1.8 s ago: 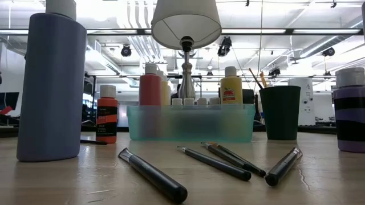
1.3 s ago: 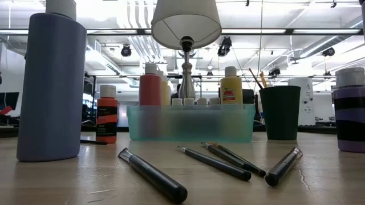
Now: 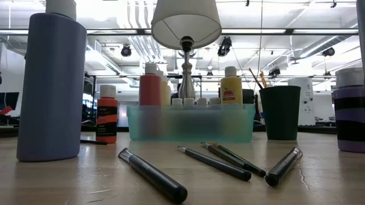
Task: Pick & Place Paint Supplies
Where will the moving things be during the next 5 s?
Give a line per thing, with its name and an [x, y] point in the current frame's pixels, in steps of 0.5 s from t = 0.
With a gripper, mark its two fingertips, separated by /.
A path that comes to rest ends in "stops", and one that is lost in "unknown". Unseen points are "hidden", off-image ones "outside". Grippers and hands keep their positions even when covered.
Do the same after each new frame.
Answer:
dark green paint bottle: [364, 54] [364, 51] [364, 24] [351, 7] [285, 27] [230, 44] [227, 68] [234, 88] [235, 97] stops
robot's right gripper: outside outside outside outside outside [223, 6]/[222, 12] [227, 35]/[226, 39] [230, 59]/[229, 62] [231, 68]/[230, 71] [226, 51]/[225, 59] [211, 2]/[213, 17]

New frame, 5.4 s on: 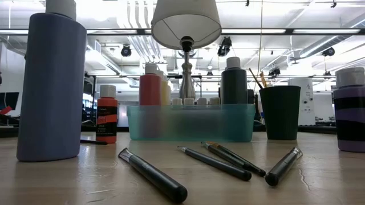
robot's left gripper: outside outside outside outside [66, 21]/[61, 15] [60, 69]/[46, 66] [66, 96]/[50, 95] [59, 113]/[45, 111] [73, 107]/[68, 106] [63, 117]/[57, 116] [59, 120]/[52, 118]

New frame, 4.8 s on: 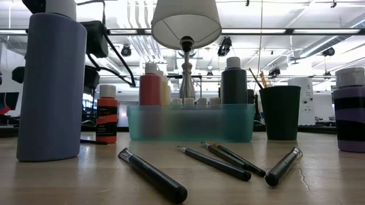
thin black paintbrush with orange bristles: [76, 141] [76, 141] [76, 141] [77, 140] [72, 141] [71, 137] [84, 125] [91, 126] [96, 144] stops
robot's left gripper: [60, 119]/[53, 118] [53, 128]/[45, 128] [46, 135]/[37, 136] [45, 135]/[43, 136] [39, 130]/[39, 130] [24, 114]/[24, 114] [62, 85]/[62, 85] [65, 71]/[65, 71] [78, 47]/[78, 47] [85, 85]/[80, 83] [75, 111]/[63, 110]

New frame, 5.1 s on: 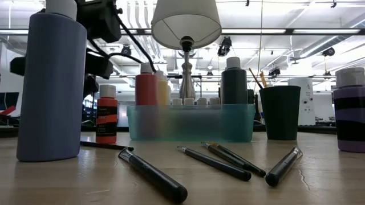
thin black paintbrush with orange bristles: [95, 145] [95, 145] [95, 145] [95, 145] [95, 145] [95, 145] [95, 145] [96, 144] [98, 111] [106, 38] [116, 3]
robot's left gripper: [73, 115]/[60, 114] [82, 112]/[68, 112] [93, 92]/[78, 91] [76, 103]/[53, 103] [76, 113]/[51, 114] [70, 134]/[42, 137] [73, 133]/[48, 136] [60, 135]/[50, 135] [53, 131]/[53, 131] [71, 70]/[71, 70] outside

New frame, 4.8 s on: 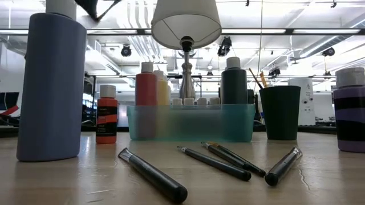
robot's left gripper: [100, 10]/[100, 10] outside outside outside outside outside outside outside outside outside outside

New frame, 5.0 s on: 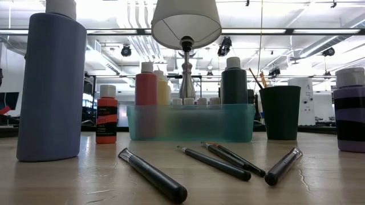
thin black paintbrush with orange bristles: hidden hidden hidden hidden [256, 9] [258, 29] [263, 52] [272, 74] [278, 89] [280, 96] [275, 103]
robot's right gripper: outside outside outside outside outside [250, 7]/[250, 7] [255, 29]/[255, 29] [261, 51]/[261, 51] [266, 70]/[266, 70] [268, 74]/[268, 75] [268, 75]/[269, 77]

